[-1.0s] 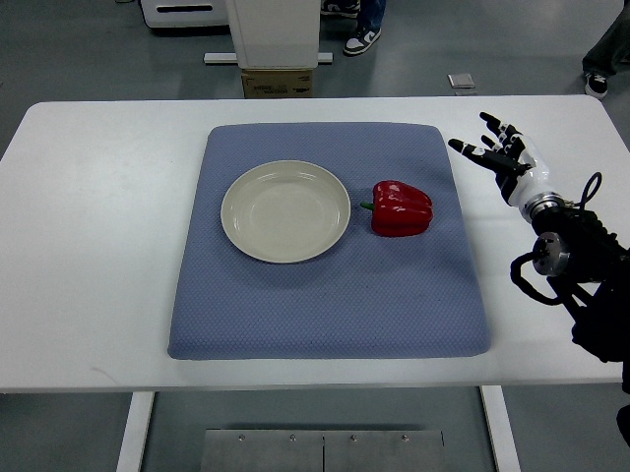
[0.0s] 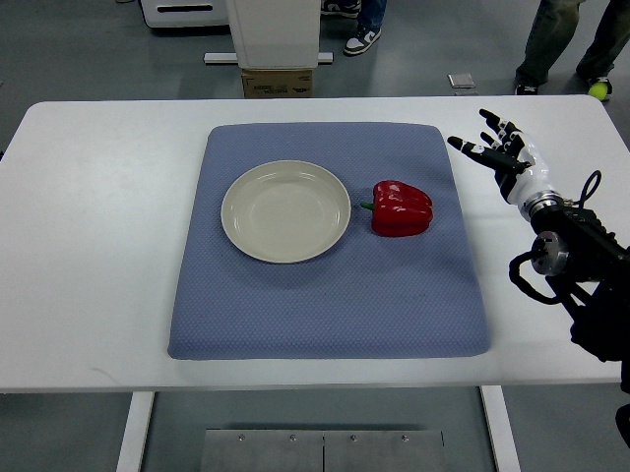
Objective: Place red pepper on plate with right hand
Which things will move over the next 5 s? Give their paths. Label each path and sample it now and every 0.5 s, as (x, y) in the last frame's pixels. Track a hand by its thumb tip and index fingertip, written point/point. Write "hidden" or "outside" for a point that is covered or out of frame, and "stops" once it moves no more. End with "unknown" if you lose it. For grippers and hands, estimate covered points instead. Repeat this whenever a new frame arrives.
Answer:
red bell pepper: (401, 208) (401, 208) (401, 208) (401, 208) (401, 208) (401, 208) (401, 208) (401, 208) (400, 208) (391, 197) (382, 187)
five-fingered robot hand: (448, 140)/(479, 111) (447, 139)/(479, 110) (439, 137)/(468, 100) (431, 135)/(457, 91) (422, 158)/(431, 106) (412, 193)/(397, 134) (407, 216)/(379, 155) (406, 225)/(378, 167) (404, 233)/(378, 178) (401, 215)/(378, 165) (399, 199)/(378, 153)

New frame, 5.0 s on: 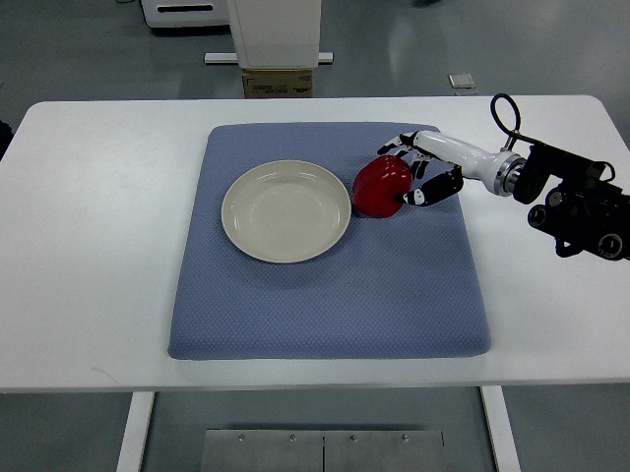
red bell pepper: (382, 187) (382, 169) (381, 141) (340, 164) (299, 188) (257, 212) (263, 205) stops
five-fingered robot hand: (399, 199)/(378, 152) (397, 180)/(376, 133) (396, 151)/(374, 103) (354, 172)/(335, 126) (313, 194)/(295, 149) (271, 216)/(255, 173) (281, 212)/(268, 166) (298, 221)/(287, 166) (335, 201)/(329, 140) (388, 167)/(401, 116) (430, 140)/(459, 96)

